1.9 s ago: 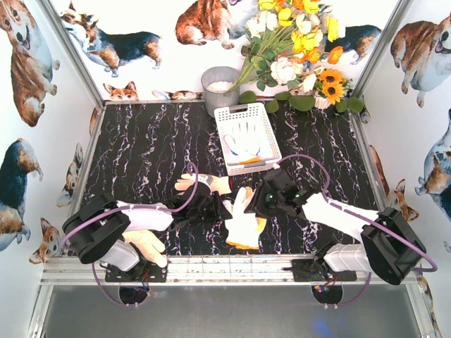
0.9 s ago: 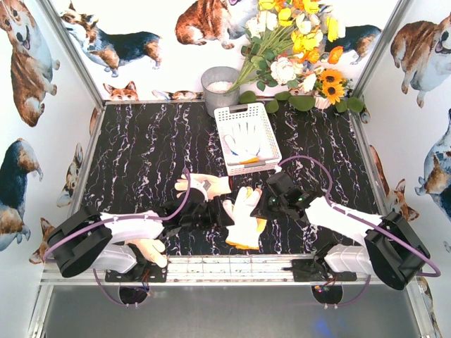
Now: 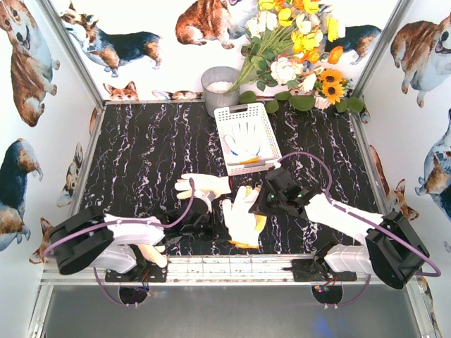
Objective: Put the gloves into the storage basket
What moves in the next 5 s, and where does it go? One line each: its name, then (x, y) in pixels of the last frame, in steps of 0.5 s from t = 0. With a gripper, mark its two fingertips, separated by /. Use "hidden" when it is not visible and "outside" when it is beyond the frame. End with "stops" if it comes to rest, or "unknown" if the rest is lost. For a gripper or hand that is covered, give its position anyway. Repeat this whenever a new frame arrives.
white glove with orange cuff: (242, 218) (244, 206) (246, 202) (247, 202) (248, 203) (249, 206) (250, 212) (249, 215) stops
robot's left gripper: (232, 238)/(232, 238) (238, 222)/(238, 222) (245, 208)/(245, 208) (246, 212)/(246, 212) (245, 221)/(245, 221) (246, 226)/(246, 226) (245, 236)/(245, 236) (244, 240)/(244, 240) (245, 242)/(245, 242) (243, 246)/(243, 246) (231, 243)/(242, 242)
robot's right gripper: (251, 211)/(251, 211) (254, 195)/(255, 195) (256, 181)/(257, 181) (256, 189)/(256, 189) (257, 198)/(257, 198) (258, 196)/(258, 196) (261, 206)/(261, 206) (261, 211)/(261, 211) (261, 213)/(261, 213) (260, 214)/(260, 214) (256, 205)/(262, 207)

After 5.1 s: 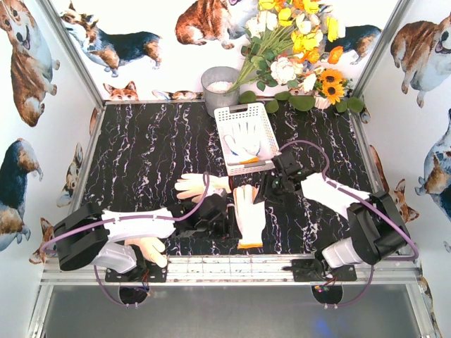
white glove with orange cuff: (249, 216) (248, 216) (248, 216) (247, 215) (246, 214) (245, 213) (245, 213) (245, 213) (242, 213) stops
white glove with orange palm: (249, 217) (249, 217) (249, 217) (248, 216) (247, 215) (245, 213) (245, 213) (245, 213) (242, 214) stops
robot's left gripper: (229, 238)/(241, 237) (234, 203)/(241, 203) (237, 192)/(242, 191) (240, 193)/(240, 193) (237, 190)/(237, 190) (233, 191)/(233, 191) (231, 186)/(237, 186) (246, 210)/(247, 210) (235, 225)/(236, 226) (227, 224)/(237, 224) (224, 240)/(234, 238)
robot's right gripper: (255, 202)/(262, 205) (257, 199)/(262, 201) (257, 194)/(260, 195) (257, 194)/(257, 194) (253, 190)/(254, 191) (253, 189)/(255, 190) (261, 184)/(267, 185) (258, 203)/(259, 204) (256, 205)/(259, 206) (256, 216)/(265, 220) (249, 239)/(257, 243)

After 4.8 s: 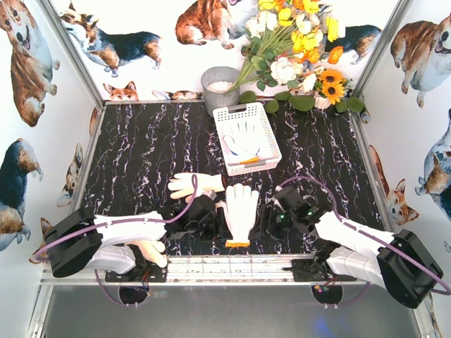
white glove with orange cuff: (240, 214) (240, 214) (240, 214) (240, 213) (239, 211) (239, 211) (240, 213) (240, 215) (236, 215) (231, 205) (225, 177)
white glove with orange palm: (240, 215) (240, 215) (240, 214) (240, 214) (239, 213) (239, 212) (240, 213) (240, 215) (236, 215) (231, 206) (226, 178)
robot's left gripper: (221, 239)/(232, 238) (227, 241)/(234, 239) (231, 241)/(236, 239) (236, 240)/(238, 239) (239, 235)/(239, 235) (241, 232)/(241, 232) (243, 233)/(243, 233) (244, 233)/(244, 233) (238, 234)/(238, 234) (236, 229)/(236, 229) (228, 204)/(228, 204)
robot's right gripper: (250, 237)/(258, 242) (247, 239)/(253, 243) (245, 240)/(249, 242) (245, 238)/(249, 240) (245, 225)/(255, 233) (242, 217)/(252, 230) (238, 212)/(245, 224) (236, 213)/(241, 221) (237, 214)/(237, 214) (228, 197)/(228, 198) (217, 173)/(218, 173)

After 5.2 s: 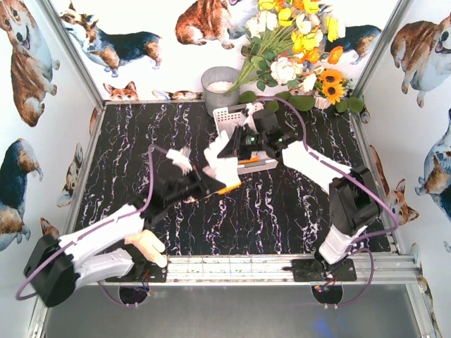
white glove with orange cuff: (223, 163) (234, 136) (239, 131) (242, 133) (243, 137) (244, 141) stops
white glove with orange palm: (223, 165) (235, 138) (239, 133) (242, 135) (243, 138) (244, 142) (244, 142) (244, 142) (244, 142) hidden hidden
robot's left gripper: (226, 185)/(226, 185) (235, 157)/(235, 157) (240, 151)/(240, 151) (242, 153)/(242, 153) (244, 155)/(244, 155) (236, 153)/(245, 151) (235, 144)/(244, 143) (242, 152)/(245, 151) (243, 155)/(244, 155) stops
robot's right gripper: (219, 156)/(220, 156) (229, 129)/(230, 129) (234, 125)/(234, 125) (238, 127)/(239, 127) (241, 132)/(242, 132) (245, 136)/(246, 136) (247, 138)/(248, 138) (248, 138)/(249, 139) (248, 139)/(249, 139) (255, 131)/(261, 133) (262, 118)/(269, 119)

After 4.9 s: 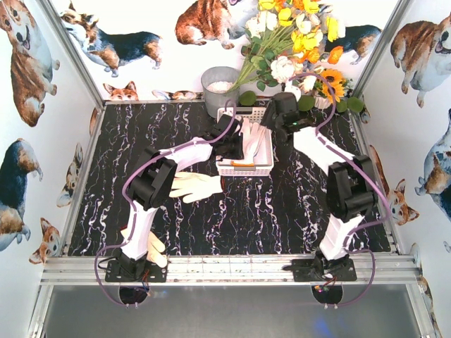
cream glove with red cuff: (195, 186) (195, 186) (195, 186) (195, 186) (195, 186) (195, 186) (197, 186) (220, 211) (234, 231) stops
robot's left gripper: (242, 157)/(244, 157) (243, 157)/(244, 157) (243, 158)/(246, 158) (236, 139)/(242, 140) (204, 167)/(217, 166) (215, 185)/(226, 186) (220, 190)/(224, 190) (232, 220)/(232, 220) (240, 243)/(247, 250) (227, 230)/(230, 231) (228, 232)/(230, 231)
robot's right gripper: (264, 119)/(272, 121) (253, 136)/(254, 136) (254, 147)/(255, 147) (256, 133)/(261, 134) (274, 148)/(281, 150) (278, 167)/(285, 168) (278, 168)/(285, 170) (276, 170)/(283, 172) (269, 194)/(277, 197) (253, 223)/(260, 225) (244, 227)/(249, 228)

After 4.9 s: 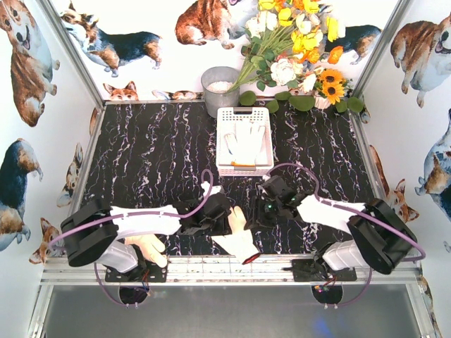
cream glove with red cuff: (235, 234) (236, 225) (246, 217) stops
cream glove with red cuff: (144, 243) (144, 243) (144, 243) (144, 243) (144, 243) (144, 243) (146, 244) (165, 232) (222, 214) (234, 214) (243, 215)
robot's left gripper: (229, 232)/(231, 232) (236, 219)/(237, 219) (249, 209)/(250, 209) (241, 207)/(242, 208) (218, 203)/(237, 203) (148, 225)/(166, 212) (135, 245)/(148, 231) (163, 221)/(163, 221) (227, 204)/(227, 204) (248, 207)/(248, 207) (252, 207)/(252, 207)
robot's right gripper: (245, 228)/(251, 229) (249, 224)/(249, 224) (261, 221)/(261, 221) (263, 218)/(263, 218) (261, 205)/(276, 209) (277, 198)/(292, 204) (278, 196)/(293, 202) (277, 197)/(292, 202) (260, 195)/(273, 200) (251, 191)/(264, 197) (248, 191)/(260, 194)

